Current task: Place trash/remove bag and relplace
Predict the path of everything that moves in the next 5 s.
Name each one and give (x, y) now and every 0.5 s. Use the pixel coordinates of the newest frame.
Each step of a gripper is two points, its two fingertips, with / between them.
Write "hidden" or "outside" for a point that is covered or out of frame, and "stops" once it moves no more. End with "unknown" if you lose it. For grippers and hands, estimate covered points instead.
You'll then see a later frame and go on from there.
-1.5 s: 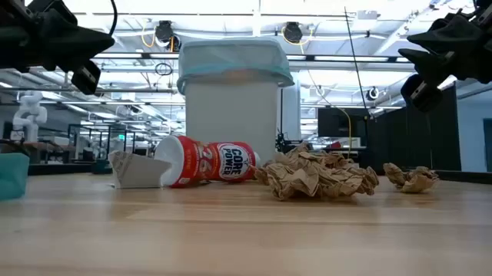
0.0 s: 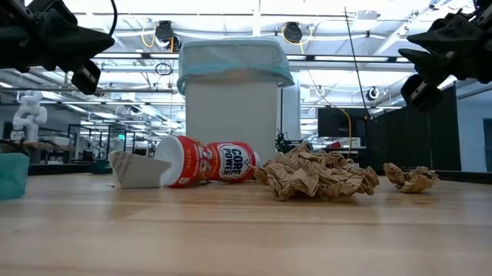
robot's left gripper: (112, 45)/(111, 43) (112, 45)/(111, 43) (112, 45)/(111, 43) (112, 45)/(111, 43) (112, 45)/(111, 43) (112, 45)/(111, 43) (115, 47)/(114, 45) (109, 35)/(107, 33) outside outside outside
robot's right gripper: (406, 42)/(399, 52) (406, 42)/(399, 52) (406, 42)/(399, 52) (406, 42)/(399, 52) (406, 42)/(399, 52) (406, 42)/(399, 52) (406, 42)/(398, 52) outside/(392, 10) outside outside outside/(364, 8)

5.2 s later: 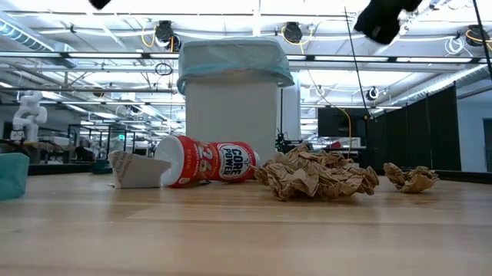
brown paper scrap: (298, 159) (298, 159) (298, 159) (298, 159) (298, 159) (297, 159) (288, 151) (279, 123) (278, 79) hidden (235, 18)
robot's left gripper: outside (136, 43)/(136, 41) (141, 48)/(140, 47) (142, 46)/(141, 44) stops
robot's right gripper: (358, 23)/(354, 31) (346, 87)/(344, 93) (341, 115)/(343, 120) (334, 117)/(337, 125) (320, 144)/(325, 150) (311, 146)/(317, 156) (308, 146)/(309, 147) (301, 114)/(301, 114) (307, 13)/(307, 13) outside (248, 26)/(248, 26)

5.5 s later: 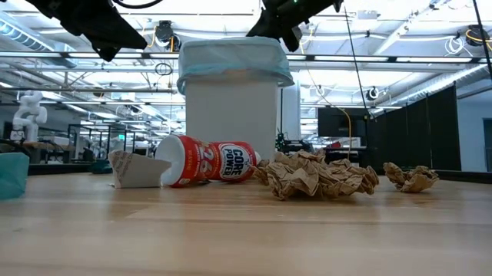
small crumpled brown paper: (411, 179) (411, 179) (411, 179) (411, 179) (411, 179) (411, 179) (404, 176) (393, 166) (380, 143) hidden hidden
robot's left gripper: (144, 45)/(143, 44) (144, 45)/(143, 44) (143, 47)/(142, 45) (144, 51)/(143, 49) (147, 72)/(147, 71) (150, 76)/(149, 75) (152, 73)/(152, 72) (152, 73)/(151, 72) (152, 73)/(151, 72) (159, 62)/(158, 60) (159, 61)/(159, 59)
robot's right gripper: (247, 39)/(249, 40) (246, 37)/(249, 40) outside/(250, 3) (295, 23)/(294, 29) (373, 122)/(374, 126) (422, 132)/(416, 137) (412, 170)/(407, 170) (398, 185)/(398, 184) (344, 79)/(344, 79) outside (248, 25)/(248, 25)

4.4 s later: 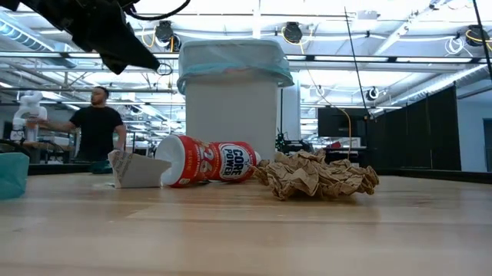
red Core Power bottle: (206, 162) (206, 162) (206, 162) (206, 162) (206, 162) (206, 162) (206, 162) (206, 162) (206, 162) (204, 162) (193, 161)
white printed paper scrap: (138, 170) (138, 170) (138, 170) (138, 170) (138, 170) (138, 170) (138, 170) (138, 170) (138, 170) (136, 170) (100, 169)
robot's left gripper: (157, 66)/(156, 65) (159, 61)/(159, 59) (160, 60)/(159, 59) (160, 60)/(159, 59) (160, 60)/(159, 59) (160, 60)/(159, 59) (159, 61)/(158, 60) (188, 68)/(187, 67) (218, 76)/(218, 75) (213, 140)/(213, 140) (163, 171)/(163, 171)
robot's right gripper: outside (253, 15)/(253, 15) (238, 48)/(238, 48) (237, 48)/(241, 52) (235, 37)/(240, 44) outside outside (343, 56)/(342, 66) (352, 29)/(350, 41) (363, 27)/(360, 40) (363, 27)/(360, 40)

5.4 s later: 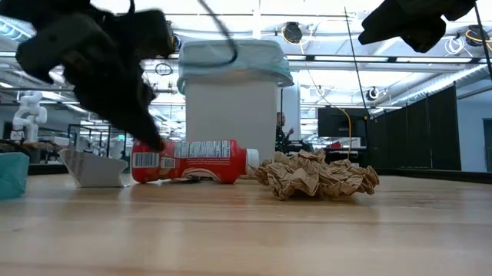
red Core Power bottle: (194, 161) (194, 161) (193, 161) (193, 161) (195, 157) (200, 146) (205, 126) hidden hidden hidden hidden
robot's left gripper: (161, 150)/(160, 150) (210, 113)/(210, 113) (192, 133)/(190, 138) (186, 140)/(185, 147) (183, 173)/(177, 187) (189, 157)/(188, 164) (202, 108)/(202, 107) outside outside (249, 33)/(256, 27) (238, 54)/(248, 48)

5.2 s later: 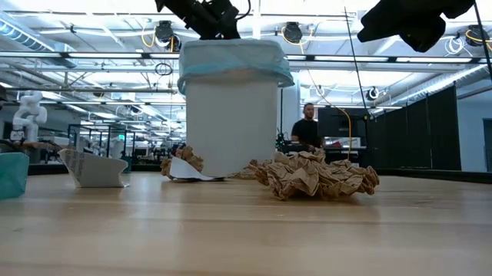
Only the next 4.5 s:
robot's left gripper: (236, 56)/(246, 50) (236, 56)/(246, 50) (224, 30)/(228, 13) (190, 15)/outside (180, 49)/(171, 29) (178, 66)/(176, 53) (178, 66)/(177, 53) (178, 65)/(177, 50) (175, 65)/(172, 48) (175, 64)/(172, 48)
robot's right gripper: (362, 24)/(359, 37) (362, 24)/(359, 37) (362, 26)/(359, 39) (360, 27)/(357, 39) (359, 26)/(357, 39) (358, 27)/(356, 39) (357, 27)/(355, 39) outside (335, 4)/(332, 18) outside/(316, 10)

